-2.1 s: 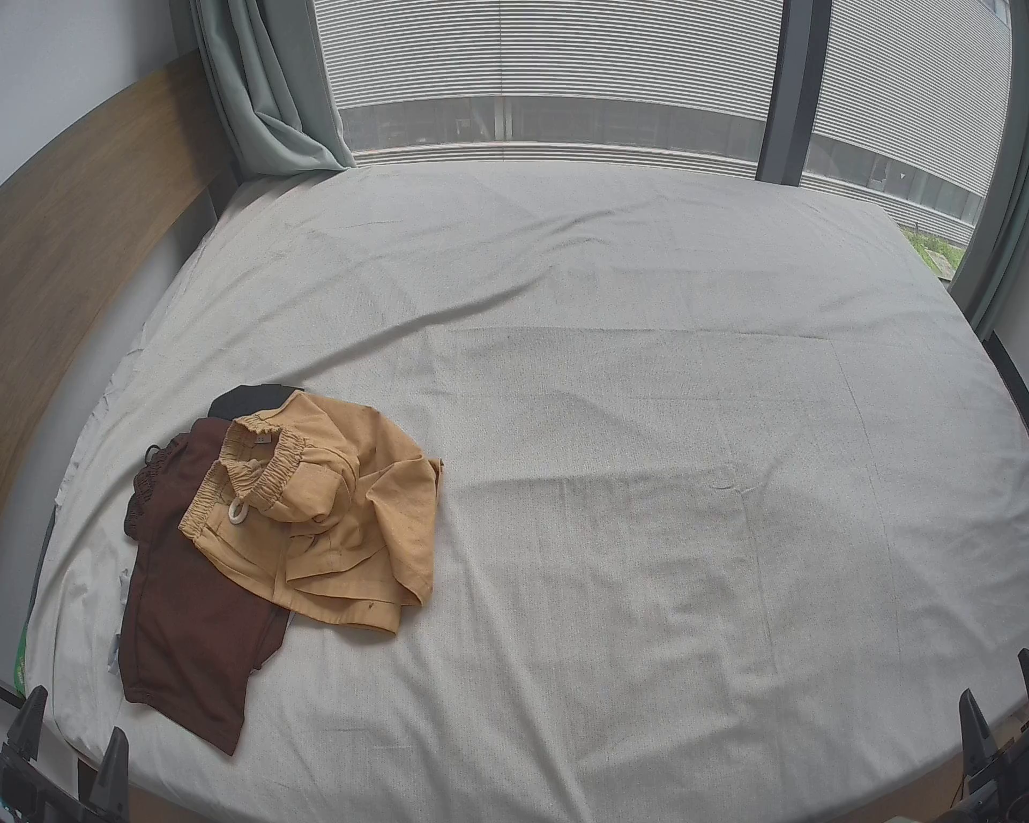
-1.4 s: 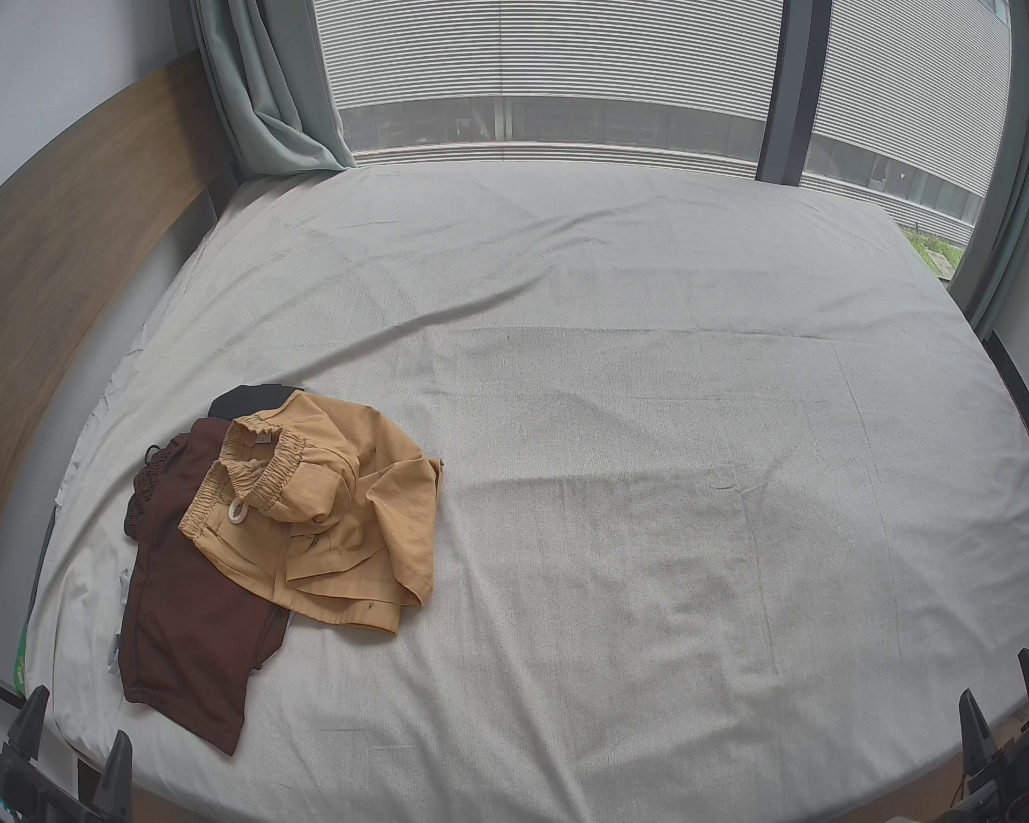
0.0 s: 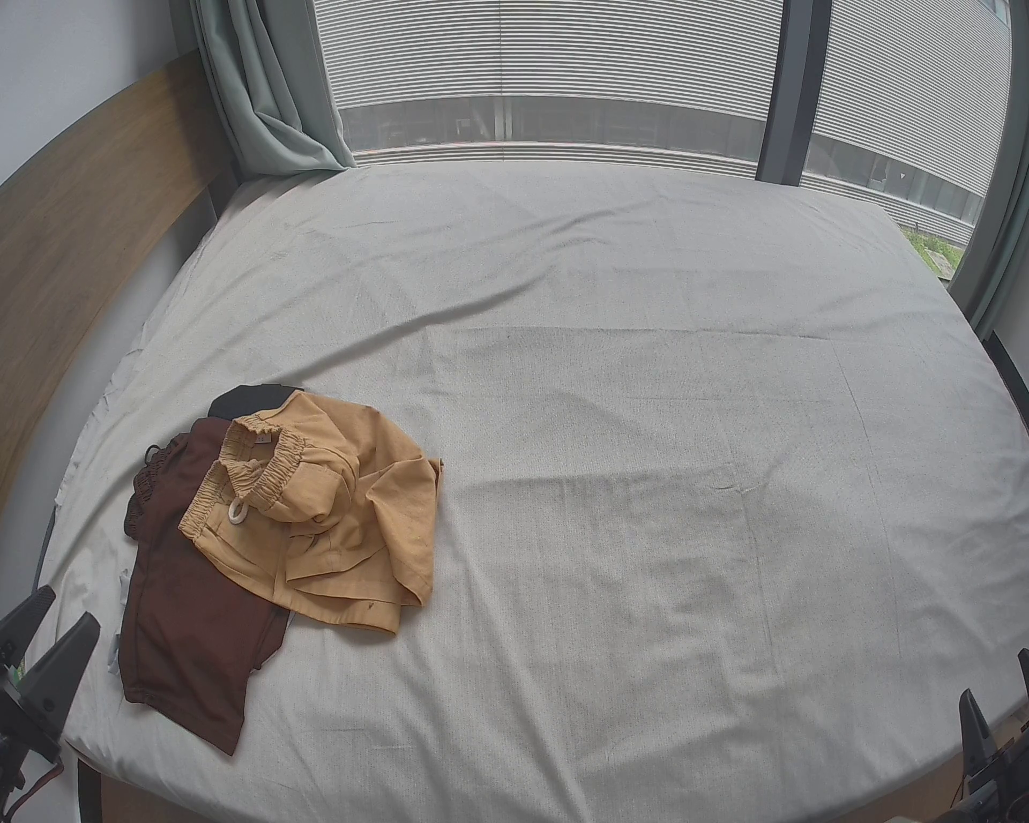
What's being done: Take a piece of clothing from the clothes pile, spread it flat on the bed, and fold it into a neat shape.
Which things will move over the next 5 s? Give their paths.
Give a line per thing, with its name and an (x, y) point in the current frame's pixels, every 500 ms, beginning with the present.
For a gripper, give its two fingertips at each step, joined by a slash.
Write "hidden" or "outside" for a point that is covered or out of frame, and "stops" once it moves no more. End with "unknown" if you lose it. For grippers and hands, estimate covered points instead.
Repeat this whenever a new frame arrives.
robot's left gripper: (53, 591)/(93, 620) (105, 532)/(149, 531) (148, 504)/(195, 492) (166, 492)/(210, 487) (177, 459)/(222, 454) (198, 448)/(242, 439) (233, 450)/(275, 440) (270, 468)/(312, 461) (291, 468)/(334, 461) (299, 465)/(341, 458) (321, 466)/(323, 466)

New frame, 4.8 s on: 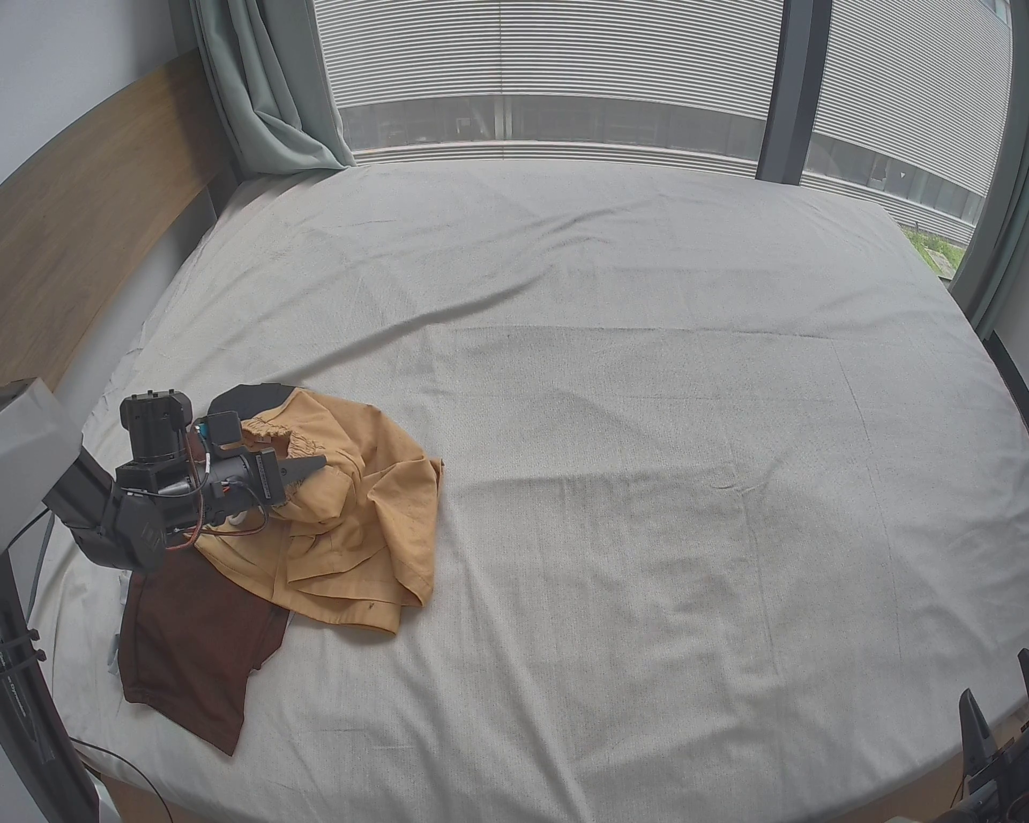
tan drawstring shorts: (320, 508) (324, 508) (328, 508) (330, 508) (333, 508) (339, 510) (346, 511) (367, 505) (417, 513) (471, 523) (528, 540)
robot's left gripper: (317, 464)/(325, 463) (317, 463)/(319, 462) (295, 440)/(297, 439) (273, 412)/(274, 410) (281, 416)/(282, 415) (298, 421)/(300, 419) (314, 392)/(315, 389) (348, 350)/(349, 345) (427, 339)/(428, 334) (521, 380)/(524, 375) (646, 417)/(650, 413)

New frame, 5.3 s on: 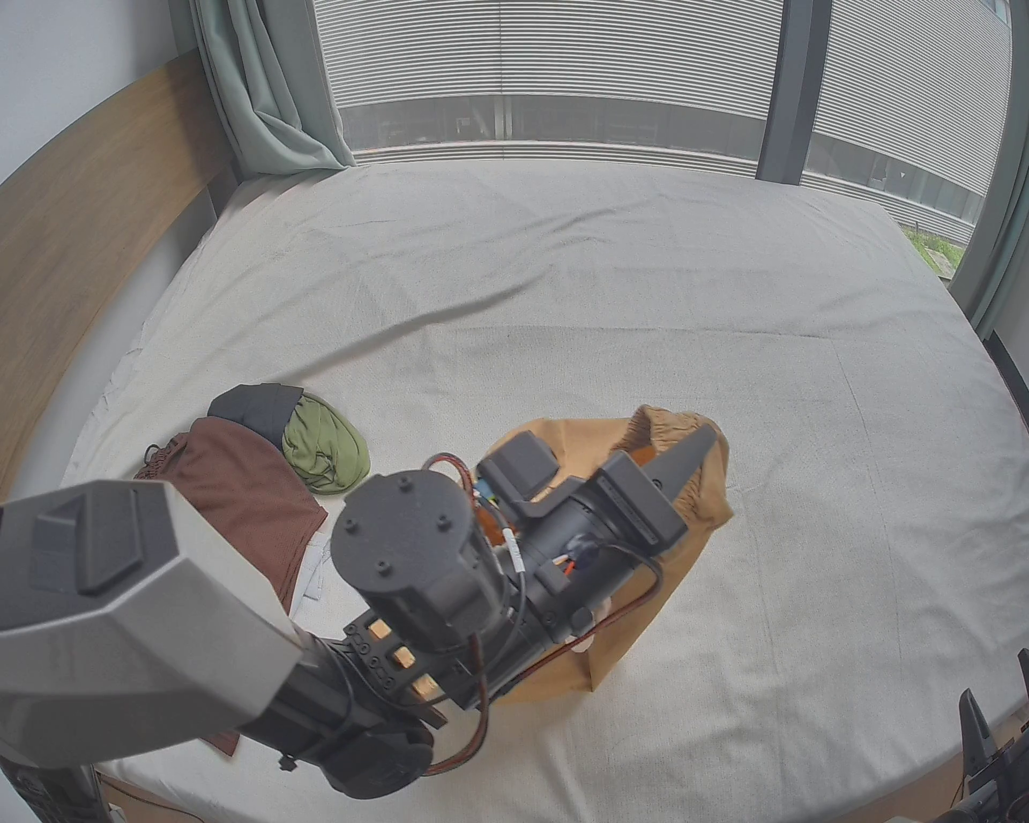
tan drawstring shorts: (561, 553) (664, 561) (788, 534) (718, 549) (648, 565) (586, 577) (559, 579) stops
robot's left gripper: (706, 439)/(710, 435) (842, 424)/(847, 421) (904, 235)/(909, 226) (628, 347)/(632, 343) (507, 479)/(511, 478) (421, 484)/(424, 482) (348, 496)/(352, 495) stops
robot's right gripper: (967, 690)/(1022, 651) (967, 690)/(1022, 651) (967, 690)/(1022, 651) (967, 690)/(1022, 651) (967, 690)/(1022, 651) (967, 690)/(1022, 651) (967, 691)/(1022, 651) (967, 691)/(1022, 651) (966, 692)/(1022, 650) (1002, 659)/outside (966, 663)/(1013, 608)

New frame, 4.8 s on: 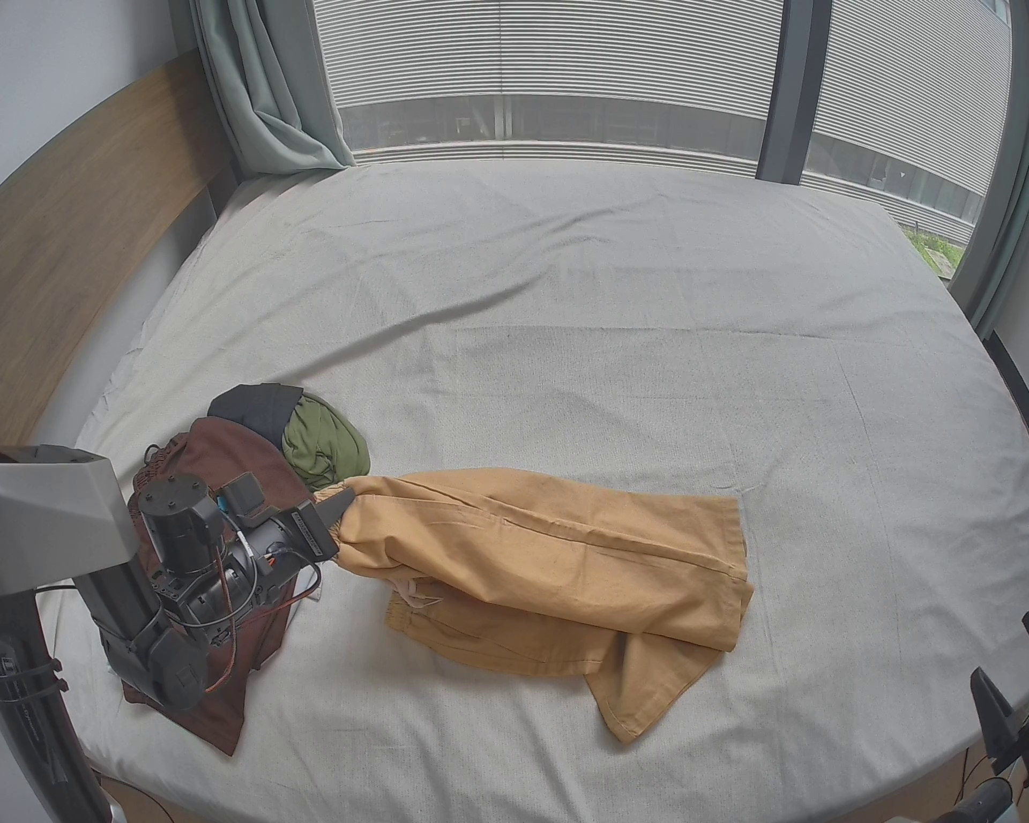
robot's right gripper: (977, 669)/(1026, 615) (938, 649)/(981, 596) (896, 628)/(928, 578) (867, 562)/(891, 533) (819, 555)/(844, 544) (789, 559)/(819, 554) (765, 519)/(793, 533) (741, 524)/(772, 536) (730, 543)/(762, 555) (719, 551)/(752, 563) (711, 562)/(744, 572)

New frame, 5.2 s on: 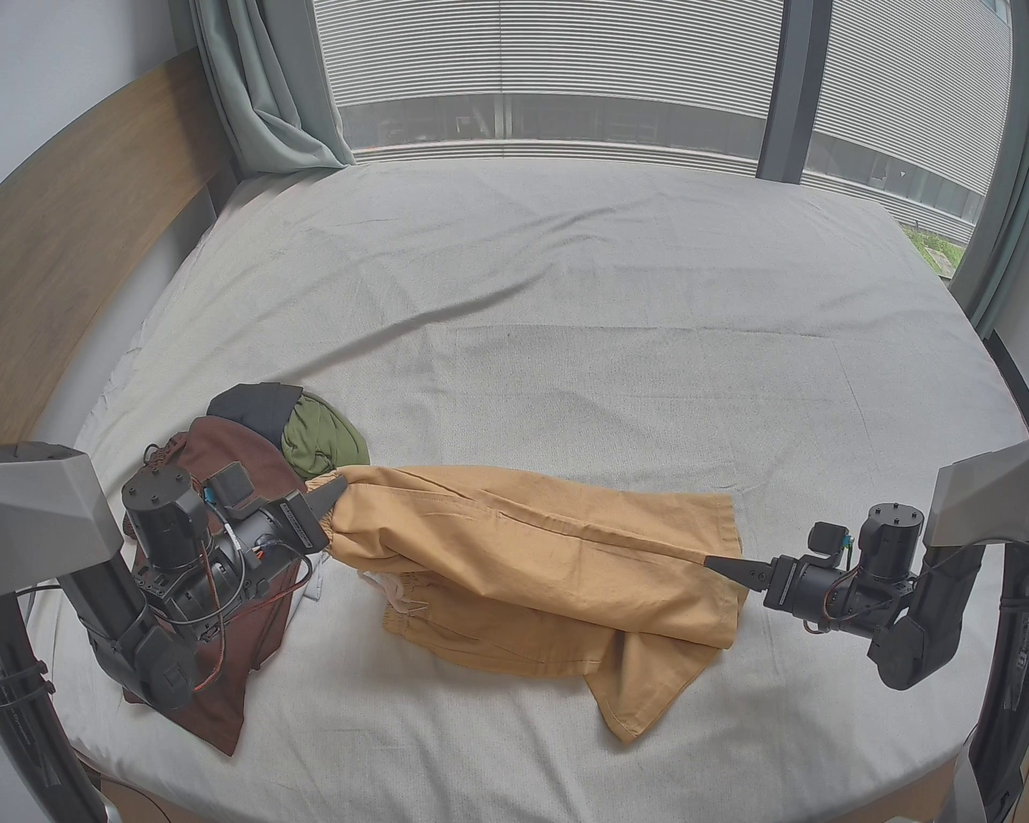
robot's right gripper: (707, 558)/(739, 568) (694, 565)/(727, 573) (681, 552)/(714, 558) (678, 550)/(711, 556) (706, 552)/(708, 553) (719, 561)/(720, 561) (709, 545)/(715, 546) (679, 549)/(705, 550) (669, 546)/(697, 548) (684, 549)/(685, 549) (685, 553)/(689, 553)

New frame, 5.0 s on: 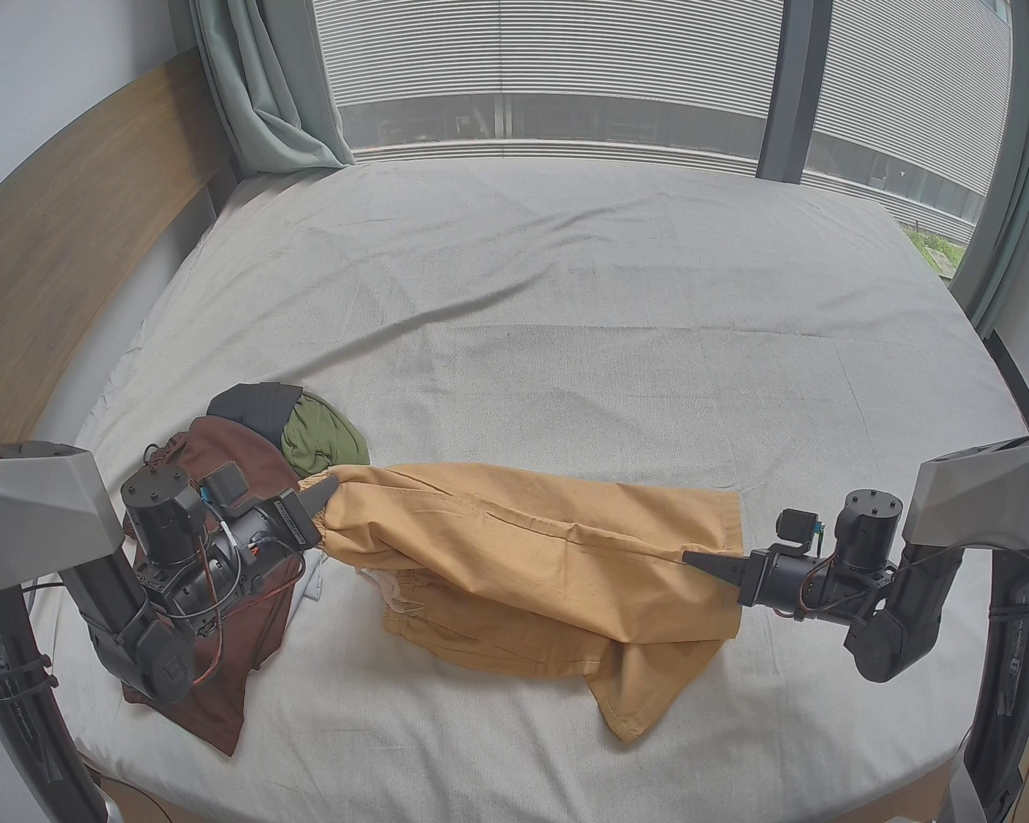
tan drawstring shorts: (555, 575) (553, 575) (553, 575) (554, 575) (554, 573) (551, 569) (545, 563) (539, 556) (533, 549) (532, 540) (532, 535)
robot's left gripper: (332, 484)/(336, 483) (332, 485)/(335, 484) (332, 484)/(335, 483) (333, 481)/(336, 480) (341, 480)/(344, 479) (338, 471)/(342, 469) (327, 450)/(330, 449) (321, 432)/(324, 431) (303, 418)/(306, 417) (301, 411)/(304, 411) (296, 400)/(300, 400)
robot's right gripper: (685, 553)/(689, 553) (666, 567)/(694, 562) (680, 566)/(682, 566) (684, 563)/(685, 563) (693, 553)/(694, 553) (692, 546)/(694, 545) (696, 536)/(697, 536) (706, 502)/(707, 501) (716, 471)/(717, 470) (731, 430)/(732, 429) (749, 399)/(750, 399)

